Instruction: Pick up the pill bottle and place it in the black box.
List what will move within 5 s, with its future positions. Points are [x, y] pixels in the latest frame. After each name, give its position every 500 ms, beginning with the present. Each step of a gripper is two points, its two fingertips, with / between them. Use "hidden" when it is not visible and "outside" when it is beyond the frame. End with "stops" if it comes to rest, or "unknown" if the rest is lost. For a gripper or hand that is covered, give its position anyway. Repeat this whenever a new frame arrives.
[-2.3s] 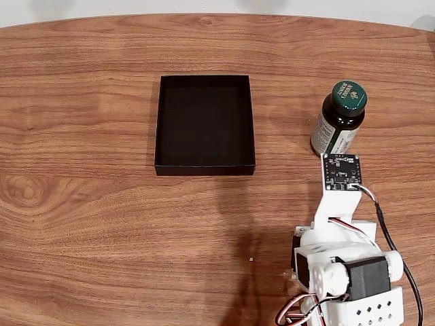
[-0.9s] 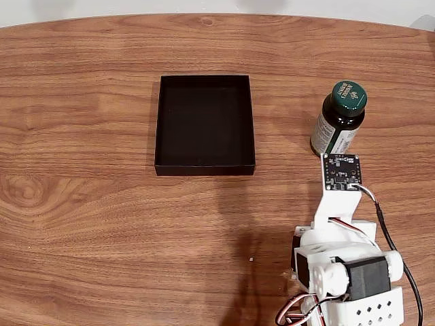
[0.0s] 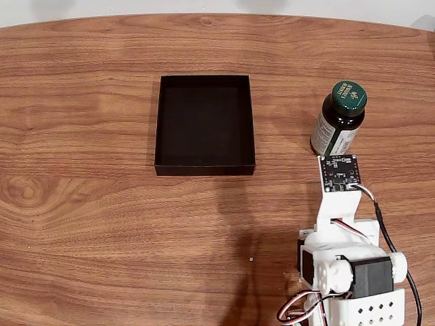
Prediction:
green pill bottle: [338, 121] [338, 121] [338, 121] [338, 121] [338, 121] [338, 121] [338, 121] [338, 121] [338, 121] [332, 117] [321, 111]
gripper: [325, 160]/[325, 160] [327, 125]/[327, 125] [328, 110]/[328, 112] [365, 98]/[360, 119] [391, 86]/[375, 110] [397, 85]/[375, 110] [397, 85]/[376, 108] [393, 78]/[377, 103] [389, 62]/[374, 84] [375, 53]/[365, 70] [359, 51]/[352, 65]

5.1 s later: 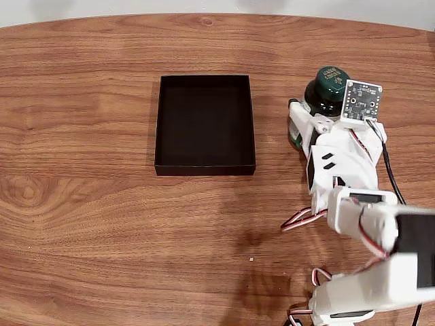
green pill bottle: [319, 109] [282, 90] [251, 85] [223, 89] [195, 93] [187, 91] stops
gripper: [356, 48]/[349, 62] [325, 20]/[314, 33] [257, 23]/[244, 38] [224, 21]/[213, 36] [205, 31]/[201, 47] [203, 31]/[199, 45] [208, 45]/[201, 64] [214, 46]/[206, 65] [264, 26]/[256, 45] [292, 43]/[286, 63] [310, 78]/[310, 97]

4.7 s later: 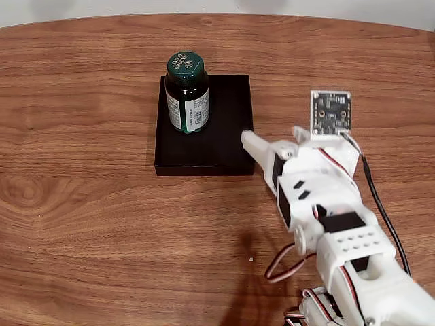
gripper: [301, 59]/[297, 79] [313, 91]/[316, 108] [314, 129]/[317, 134] [321, 152]/[321, 152] [319, 158]/[319, 158] stops

